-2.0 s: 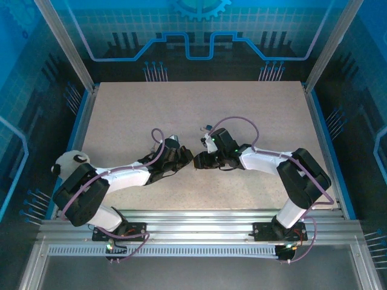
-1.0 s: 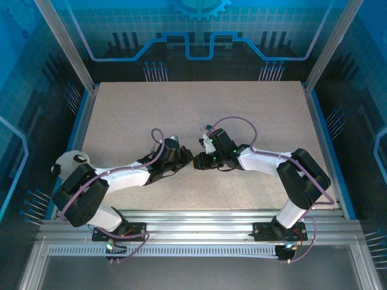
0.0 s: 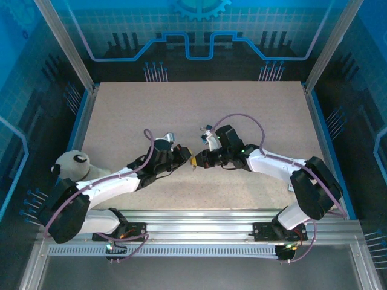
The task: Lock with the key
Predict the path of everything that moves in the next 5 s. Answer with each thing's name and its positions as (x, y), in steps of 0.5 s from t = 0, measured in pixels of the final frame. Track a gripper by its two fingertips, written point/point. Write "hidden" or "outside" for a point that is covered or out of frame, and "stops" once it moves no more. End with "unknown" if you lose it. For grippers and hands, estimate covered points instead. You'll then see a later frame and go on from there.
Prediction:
brass padlock: (191, 160) (190, 161) (190, 161) (187, 163) (185, 167) (184, 169) stops
silver keys on a ring: (194, 167) (193, 168) (193, 169) (191, 172) (190, 175) (190, 178) stops
robot's left gripper: (191, 152)/(191, 152) (190, 153)/(190, 153) (189, 152)/(189, 152) (177, 151)/(180, 149) (178, 154)/(186, 150) (179, 160)/(185, 157) (181, 163)/(185, 162) (183, 165)/(185, 164) (183, 165)/(184, 165) stops
robot's right gripper: (194, 162)/(194, 162) (194, 163)/(194, 163) (193, 163)/(193, 163) (191, 166)/(191, 166) (190, 169)/(190, 169) (189, 171)/(189, 171) stops

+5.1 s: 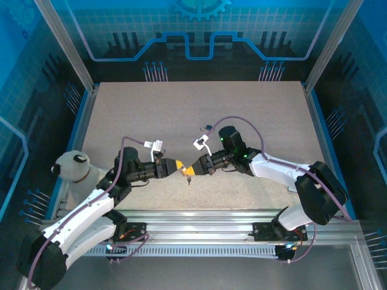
brass padlock: (183, 170) (183, 170) (183, 171) (183, 171) (183, 170) (183, 169) (182, 167) (180, 165) stops
silver keys on a ring: (189, 179) (189, 179) (189, 180) (189, 180) (188, 179) (188, 177) (187, 176) (186, 174) (185, 170) stops
robot's left gripper: (180, 164)/(182, 164) (180, 164)/(181, 164) (181, 164)/(181, 164) (181, 164)/(181, 164) (180, 163)/(180, 163) (179, 162)/(179, 162) (179, 162)/(179, 162) (178, 159)/(178, 159) (177, 156)/(177, 156) stops
robot's right gripper: (188, 172)/(188, 172) (188, 172)/(188, 172) (188, 172)/(188, 172) (187, 173)/(187, 173) (187, 171)/(187, 171) (186, 169)/(186, 169) (186, 168)/(186, 168) (184, 166)/(184, 166) (183, 161)/(183, 161) (183, 158)/(183, 158) (183, 158)/(183, 158)

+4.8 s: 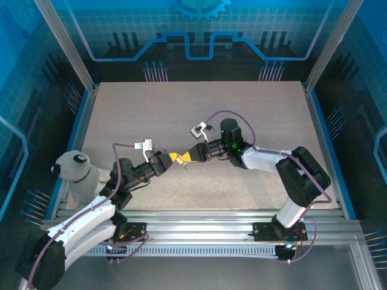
brass padlock: (179, 159) (181, 167) (183, 172) (187, 167) (193, 158) (197, 155) stops
silver keys on a ring: (185, 166) (186, 174) (188, 179) (192, 173) (199, 163) (202, 161) stops
robot's left gripper: (177, 155)/(177, 155) (181, 167)/(181, 167) (179, 166)/(179, 166) (183, 161)/(183, 161) (191, 153)/(191, 153) (194, 150)/(194, 150) stops
robot's right gripper: (183, 158)/(183, 158) (183, 149)/(183, 149) (192, 144)/(196, 141) (199, 153)/(207, 150) (202, 161)/(207, 159) (203, 160)/(206, 160) stops

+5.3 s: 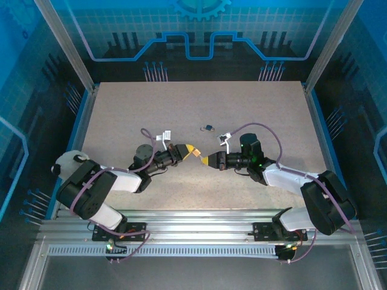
silver keys on a ring: (203, 160) (205, 158) (212, 155) (215, 153) (215, 154) (214, 155) (214, 155) (213, 157) (209, 159) (207, 159) (207, 162)
robot's left gripper: (192, 147)/(192, 147) (189, 144)/(189, 144) (191, 149)/(191, 149) (194, 156)/(194, 156) (197, 154)/(197, 154) (198, 153)/(198, 153) (193, 155)/(196, 155) (186, 145)/(198, 144) (164, 146)/(183, 143) (153, 148)/(172, 145) (153, 148)/(171, 144)
robot's right gripper: (204, 161)/(204, 161) (205, 162)/(205, 162) (216, 154)/(216, 154) (216, 155)/(216, 155) (216, 155)/(216, 155) (216, 156)/(216, 156) (216, 156)/(216, 156) (216, 159)/(216, 159) (209, 162)/(209, 162) (207, 158)/(207, 158) (205, 159)/(205, 159)

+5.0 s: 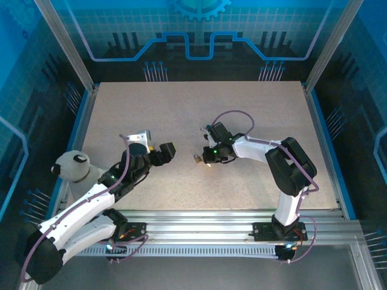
robot's right gripper: (205, 159)/(205, 159) (205, 159)/(206, 159) (202, 159)/(209, 159) (198, 144)/(217, 140) (203, 135)/(222, 126) (201, 128)/(218, 116) (207, 133)/(221, 119) (207, 133)/(219, 120) (206, 135)/(217, 123) (205, 131)/(214, 122) (207, 132)/(214, 124)

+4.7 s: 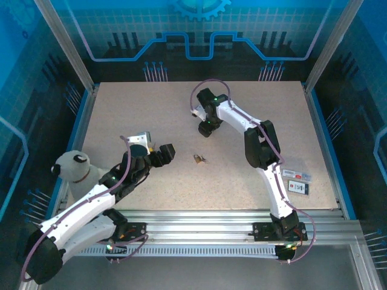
blue padlock with key: hidden hidden hidden hidden (210, 138) (210, 139) (209, 141) (207, 144) (205, 149) (204, 154) (201, 155)
robot's left gripper: (152, 149)/(171, 146) (152, 149)/(171, 146) (152, 150)/(171, 146) (153, 150)/(172, 146) (153, 150)/(172, 146) (153, 150)/(172, 146) (153, 150)/(172, 146) (156, 150)/(174, 147) (167, 153)/(182, 147) (184, 155)/(195, 149) (192, 154)/(198, 150)
robot's right gripper: (206, 133)/(213, 124) (207, 133)/(214, 125) (208, 131)/(212, 126) (208, 132)/(212, 128) (212, 139)/(215, 137) (213, 144)/(216, 142) (211, 143)/(214, 141) (210, 148)/(214, 145) (209, 153)/(212, 151) (207, 156)/(210, 154) (205, 156)/(208, 154)

